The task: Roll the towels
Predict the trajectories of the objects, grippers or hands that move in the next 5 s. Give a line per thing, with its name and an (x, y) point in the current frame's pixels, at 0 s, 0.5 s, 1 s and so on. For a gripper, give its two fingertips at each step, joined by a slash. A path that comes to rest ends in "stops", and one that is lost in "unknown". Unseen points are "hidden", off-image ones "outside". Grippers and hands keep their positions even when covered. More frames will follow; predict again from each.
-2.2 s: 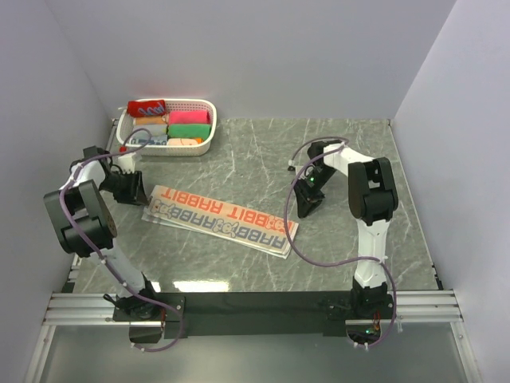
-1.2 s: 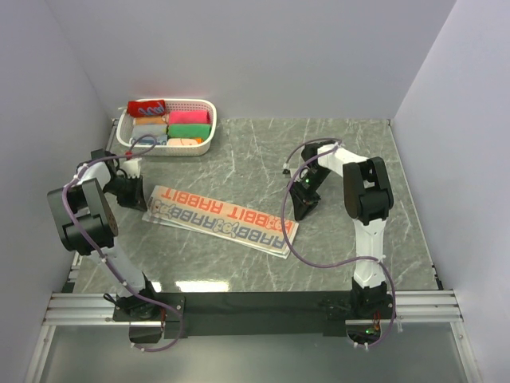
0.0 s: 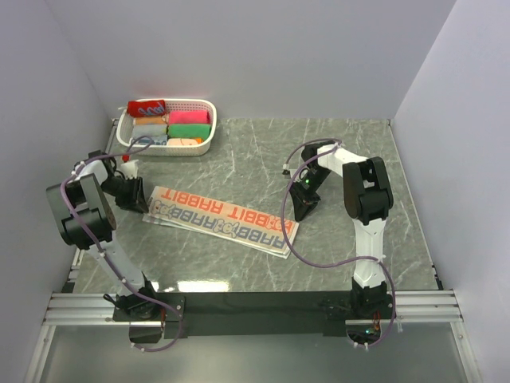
beige RABBIT print towel: (220, 221) (219, 221) (218, 222) (217, 223) (215, 223) (222, 223) (250, 213) (251, 205) (252, 199) (250, 194) (250, 194)
robot's left gripper: (144, 211)/(148, 210) (146, 211)/(146, 211) (140, 215)/(140, 215) (141, 222)/(145, 221) (149, 194)/(153, 195) (187, 189)/(189, 189) (249, 155)/(256, 158) (236, 151)/(242, 154) (239, 162)/(244, 164) (240, 159)/(247, 160) (215, 160)/(222, 169)
robot's right gripper: (296, 221)/(299, 220) (296, 221)/(298, 221) (296, 221)/(299, 221) (296, 221)/(299, 221) (291, 220)/(293, 219) (289, 245)/(289, 245) (312, 213)/(314, 213) (289, 217)/(289, 217) (273, 241)/(273, 241) (271, 243)/(271, 243) (263, 242)/(264, 242)

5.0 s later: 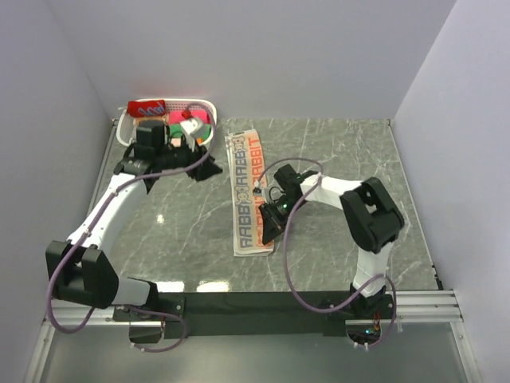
beige RABBIT print towel: (250, 194) (250, 194) (250, 194) (250, 195) (250, 202) (250, 190) (249, 187) stops
robot's left gripper: (215, 160)/(222, 170) (232, 227)/(233, 242) (246, 247)/(245, 257) (252, 251)/(251, 254) (245, 262)/(245, 262) (247, 207)/(247, 207) (244, 200)/(244, 200) (244, 196)/(244, 196) (245, 190)/(245, 190) (243, 188)/(244, 192) (232, 171)/(239, 183)
robot's right gripper: (263, 243)/(264, 242) (263, 249)/(264, 249) (260, 237)/(262, 236) (261, 241)/(263, 241) (261, 210)/(263, 210) (259, 204)/(265, 203) (271, 196)/(281, 195) (271, 202)/(279, 202) (270, 203)/(278, 202) (270, 203)/(277, 202) (268, 199)/(273, 198)

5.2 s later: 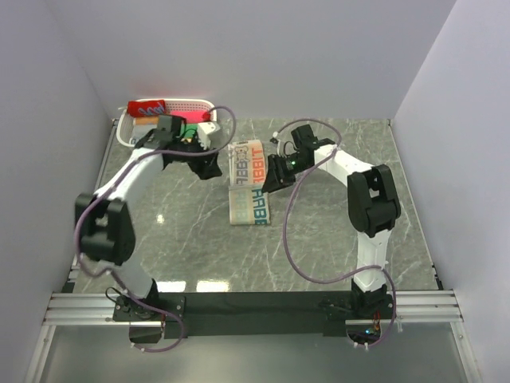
beige RABBIT print towel: (249, 184) (249, 184) (249, 184) (248, 190) (248, 198) (248, 201) (246, 199) (245, 197) (245, 195) stops
robot's left gripper: (214, 161)/(223, 174) (234, 215)/(236, 234) (244, 217)/(243, 231) (244, 227)/(244, 227) (239, 246)/(239, 246) (240, 221)/(240, 221) (241, 218)/(241, 218) (241, 210)/(241, 210) (241, 206)/(241, 206) (239, 205)/(239, 205) (236, 203)/(237, 204)
robot's right gripper: (262, 192)/(267, 192) (250, 216)/(252, 216) (250, 216)/(251, 217) (252, 215)/(253, 215) (249, 200)/(250, 200) (249, 222)/(250, 222) (247, 199)/(250, 198) (247, 205)/(250, 205) (254, 197)/(260, 198) (255, 205)/(264, 207) (255, 216)/(255, 216)

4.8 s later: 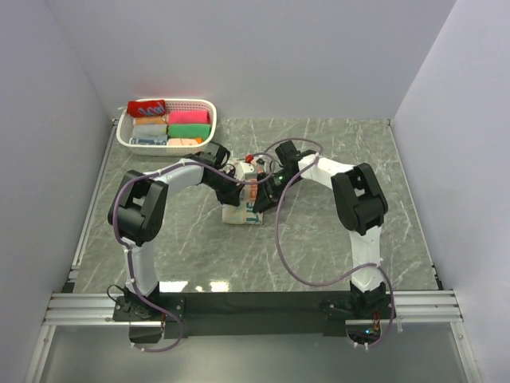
beige RABBIT print towel: (244, 192) (242, 192) (242, 192) (242, 192) (244, 197) (242, 199) (241, 201) (238, 202) (234, 205) (240, 215) (241, 217)
robot's left gripper: (239, 204)/(239, 204) (224, 197)/(228, 207) (240, 215)/(238, 230) (243, 215)/(243, 217) (243, 223)/(243, 225) (245, 223)/(245, 224) (244, 228)/(244, 228) (240, 228)/(240, 228) (218, 218)/(220, 217) (190, 194)/(192, 195) (213, 221)/(214, 237)
robot's right gripper: (254, 211)/(257, 212) (254, 215)/(255, 215) (254, 215)/(254, 215) (254, 214)/(255, 214) (292, 194)/(300, 193) (273, 221)/(277, 211) (250, 226)/(254, 212) (248, 226)/(248, 226) (241, 225)/(241, 225) (250, 240)/(250, 240) (251, 239)/(251, 239)

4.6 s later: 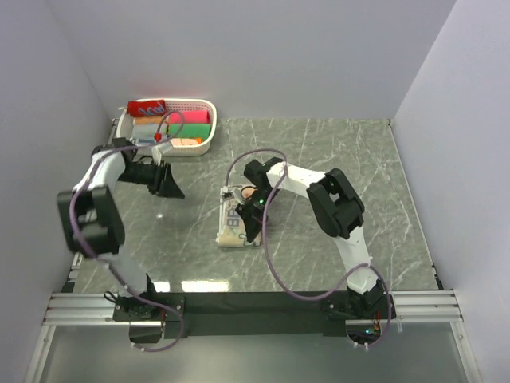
beige RABBIT print towel: (241, 217) (241, 217) (241, 217) (242, 216) (242, 217) (240, 218) (239, 220) (236, 223) (228, 229) (223, 240) (223, 240)
robot's left gripper: (181, 193)/(186, 196) (221, 226)/(221, 242) (237, 231)/(235, 247) (239, 237)/(238, 241) (239, 233)/(239, 236) (239, 232)/(239, 234) (236, 235)/(237, 236) (233, 235)/(235, 236) (199, 202)/(202, 205) (169, 209)/(177, 218) (213, 241)/(212, 258)
robot's right gripper: (249, 240)/(249, 240) (251, 239)/(251, 239) (251, 238)/(251, 238) (255, 232)/(256, 233) (306, 179)/(310, 177) (286, 223)/(291, 210) (249, 240)/(248, 224) (242, 235)/(242, 235) (236, 244)/(236, 244) (229, 253)/(229, 253) (229, 251)/(229, 251)

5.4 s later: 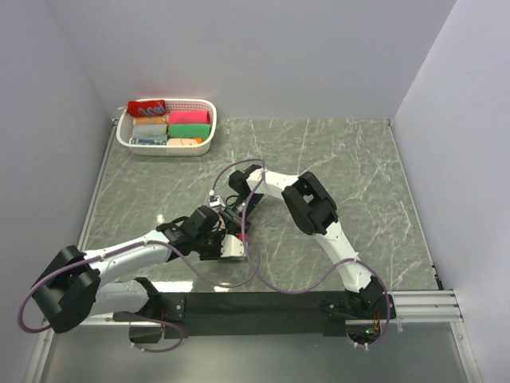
robot's left gripper: (223, 246)/(222, 254) (220, 250)/(220, 250) (218, 240)/(218, 240) (218, 237)/(218, 237) (218, 236)/(218, 236) (210, 213)/(212, 216) (175, 198)/(181, 205) (208, 235)/(208, 254) (217, 244)/(216, 249) (220, 243)/(220, 244) (222, 234)/(222, 235)
robot's right gripper: (230, 249)/(230, 249) (257, 208)/(262, 206) (275, 214)/(278, 210) (229, 239)/(231, 226) (223, 243)/(224, 233) (225, 238)/(225, 238) (222, 239)/(222, 239) (224, 244)/(224, 244) (226, 244)/(226, 244) (265, 194)/(269, 191) (300, 191)/(302, 189)

